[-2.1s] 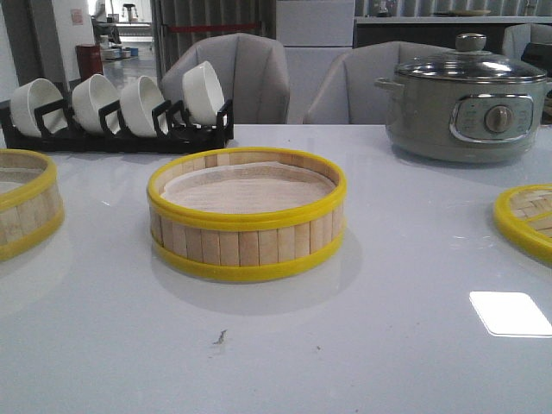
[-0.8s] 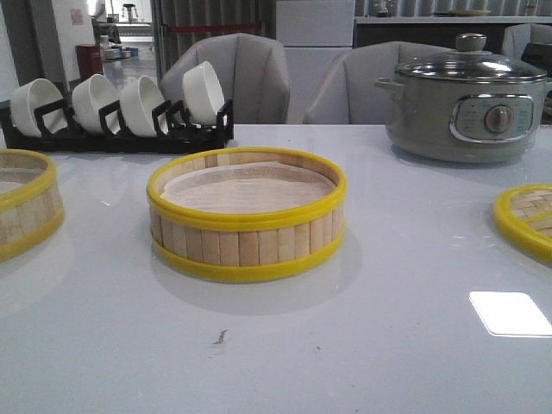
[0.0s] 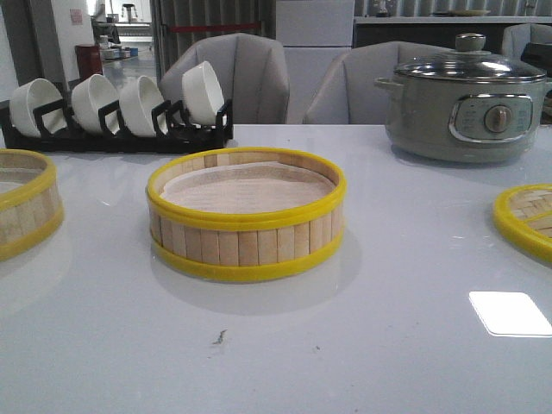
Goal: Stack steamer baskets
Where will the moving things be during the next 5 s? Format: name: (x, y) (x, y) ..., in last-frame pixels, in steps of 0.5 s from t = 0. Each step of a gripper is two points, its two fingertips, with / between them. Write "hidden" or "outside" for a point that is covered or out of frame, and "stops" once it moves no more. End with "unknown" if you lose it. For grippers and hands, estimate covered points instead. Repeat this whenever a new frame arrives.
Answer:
robot's left gripper: outside outside outside outside outside outside outside outside outside outside/(38, 145) (42, 182)/(86, 188)

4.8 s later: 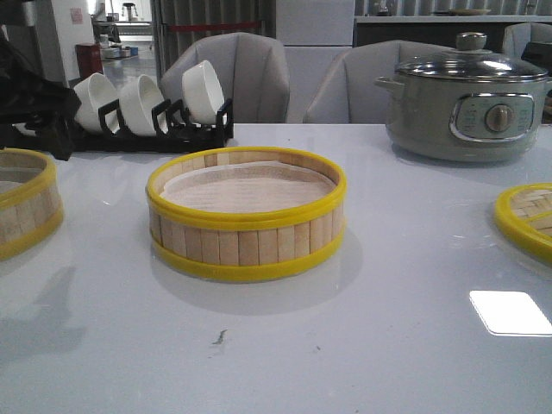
bamboo steamer basket with yellow rims: (0, 207) (0, 207) (0, 208) (81, 177) (165, 146) (224, 133) (249, 148) (248, 151) (242, 156) (241, 162) (241, 163)
robot's left gripper: (30, 164)/(75, 169) (45, 206)/(88, 212) (58, 216)/(71, 218) (125, 121)/(137, 122) (261, 109)/(274, 112) (325, 138)/(338, 142) (349, 159)/(362, 163) (349, 163)/(361, 166) (341, 166)/(353, 170) (339, 181)/(351, 185) (334, 173)/(360, 182)

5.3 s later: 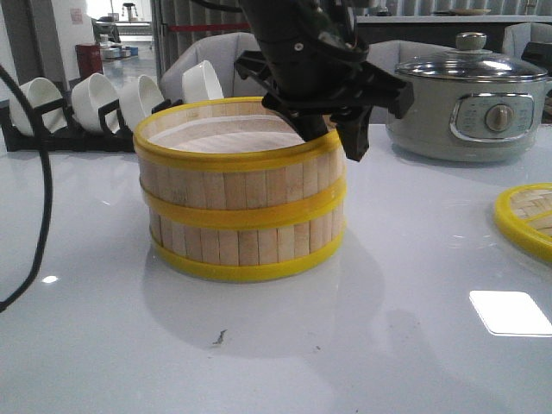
robot's left gripper: (336, 157)/(369, 168) (353, 93)/(383, 99) outside outside outside outside outside stops

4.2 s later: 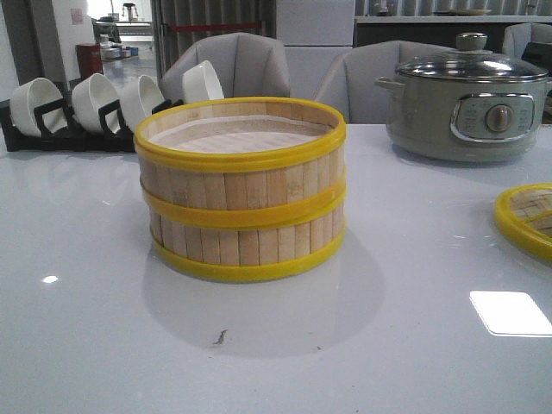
woven steamer lid with yellow rim: (550, 224) (550, 224) (550, 224) (550, 224) (550, 223) (550, 188) (486, 79) (278, 78) (239, 117) stops
robot's right gripper: outside outside outside outside outside outside (485, 3)/(509, 2) (268, 27)/(289, 27) (235, 64)/(256, 63) stops

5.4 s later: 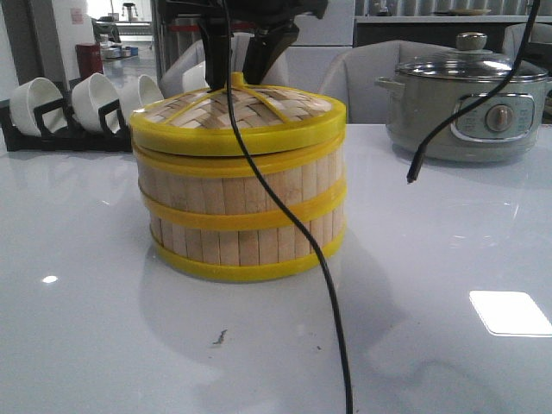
robot's right gripper: (227, 68)/(259, 66) outside outside outside outside outside stops

